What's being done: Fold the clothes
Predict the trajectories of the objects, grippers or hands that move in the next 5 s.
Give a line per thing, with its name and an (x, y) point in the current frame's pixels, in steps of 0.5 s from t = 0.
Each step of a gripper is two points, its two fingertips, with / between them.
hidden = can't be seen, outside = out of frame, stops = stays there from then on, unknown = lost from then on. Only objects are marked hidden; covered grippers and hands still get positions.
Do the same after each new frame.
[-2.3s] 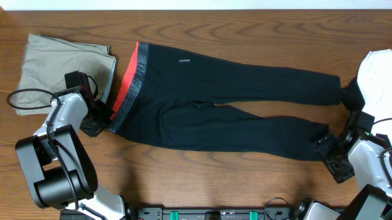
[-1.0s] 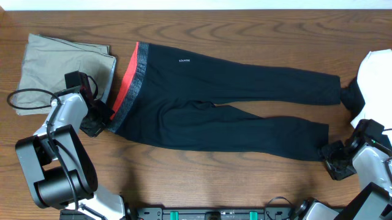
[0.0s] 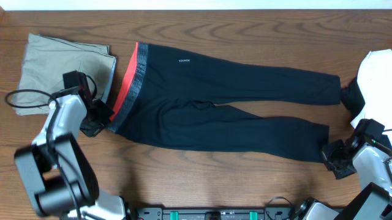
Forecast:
dark leggings with red waistband: (208, 103) (207, 101) (205, 99) (204, 104) (208, 98) (208, 94) (208, 93) (207, 92) (207, 90) (207, 88) (207, 86)
robot's left gripper: (104, 125)/(105, 125) (97, 116)/(98, 116) (99, 113)/(99, 112) (96, 119)/(97, 119) (85, 112)/(86, 112) (84, 98)/(85, 98) (93, 82)/(94, 82) (95, 77)/(95, 76) (92, 71)/(93, 71) (95, 70)/(95, 69) (95, 65)/(96, 64)
robot's right gripper: (327, 162)/(327, 162) (335, 152)/(335, 152) (345, 139)/(345, 139) (356, 135)/(356, 135) (367, 127)/(367, 127) (360, 114)/(360, 114) (348, 98)/(348, 98) (347, 92)/(347, 92) (344, 85)/(344, 85) (342, 85)/(342, 85) (336, 82)/(336, 82)

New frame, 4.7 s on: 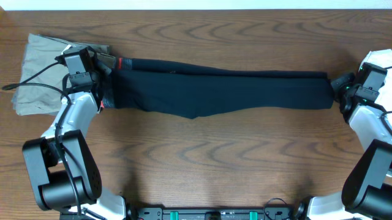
robot's right gripper: (342, 82)/(342, 82) (335, 82)/(335, 82) (341, 65)/(341, 65) (335, 71)/(335, 71) (339, 72)/(339, 72) (341, 69)/(341, 69) (341, 74)/(341, 74) (345, 76)/(345, 76) (347, 82)/(347, 82) (346, 82)/(346, 82) (342, 84)/(342, 84)

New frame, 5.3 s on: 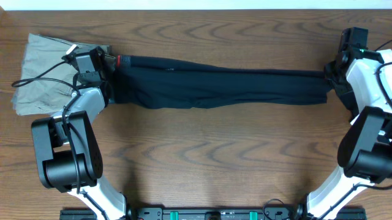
robot's left gripper: (94, 65)/(95, 64) (90, 70)/(100, 59) (85, 68)/(97, 57) (105, 94)/(117, 85) (101, 104)/(122, 89) (100, 105)/(121, 90) (100, 105)/(121, 90) (100, 105)/(121, 90) (100, 105)/(121, 90) (110, 96)/(122, 88) (138, 87)/(142, 86)
robot's right gripper: (338, 82)/(338, 82) (327, 64)/(336, 82) (322, 38)/(343, 58) (259, 24)/(285, 24) (199, 73)/(217, 60) (205, 80)/(214, 73) (209, 86)/(215, 80) (211, 75)/(212, 75) (211, 65)/(214, 63) (224, 65)/(225, 64) (209, 80)/(209, 80)

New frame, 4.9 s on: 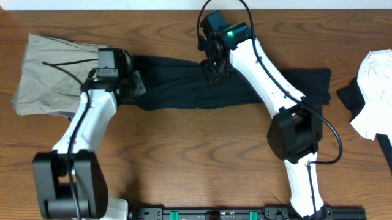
dark leggings with red waistband: (209, 84) (209, 84) (209, 83) (209, 82) (209, 82) (209, 82) (209, 82) (210, 83) (215, 83) (224, 83) (223, 83)
robot's left gripper: (136, 87)/(140, 86) (138, 89)/(142, 88) (127, 92)/(130, 91) (115, 87)/(120, 85) (104, 77)/(112, 74) (134, 74)/(140, 72) (147, 74)/(152, 73) (132, 75)/(137, 74) (123, 70)/(130, 68) (127, 76)/(135, 74) (149, 86)/(151, 86)
robot's right gripper: (212, 78)/(212, 78) (208, 87)/(208, 87) (232, 72)/(232, 72) (248, 64)/(249, 64) (264, 59)/(264, 59) (250, 68)/(250, 68) (255, 83)/(255, 83) (277, 87)/(277, 87) (286, 87)/(286, 87) (290, 74)/(298, 75) (298, 74)/(303, 75)

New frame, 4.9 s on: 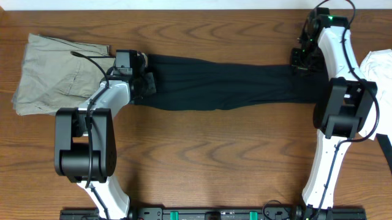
dark leggings with red waistband: (224, 83) (217, 83) (209, 83) (207, 82) (204, 82) (204, 82) (204, 82) (204, 82) (207, 83) (213, 84) (217, 84)
robot's left gripper: (150, 86)/(152, 85) (134, 85)/(136, 84) (127, 84)/(129, 83) (124, 83)/(130, 81) (106, 75)/(130, 69) (100, 75)/(129, 68) (102, 81)/(130, 74) (102, 83)/(130, 75) (102, 84)/(130, 77) stops
robot's right gripper: (295, 74)/(301, 75) (300, 68)/(305, 69) (296, 71)/(298, 72) (305, 73)/(308, 74) (320, 59)/(326, 60) (324, 59)/(344, 65) (311, 78)/(327, 82) (306, 84)/(321, 89) (304, 88)/(308, 90) (320, 93)/(320, 93) (327, 86)/(327, 86)

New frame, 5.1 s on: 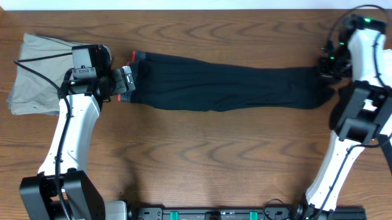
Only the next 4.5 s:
dark leggings with red waistband: (218, 84) (213, 84) (210, 84) stops
robot's right gripper: (320, 84)/(320, 84) (290, 85)/(290, 85) (281, 87)/(282, 87) (269, 86)/(280, 86) (284, 73)/(287, 73) (271, 89)/(271, 89) (261, 88)/(261, 88) (299, 63)/(328, 67) (296, 85)/(314, 89) (287, 88)/(300, 92)

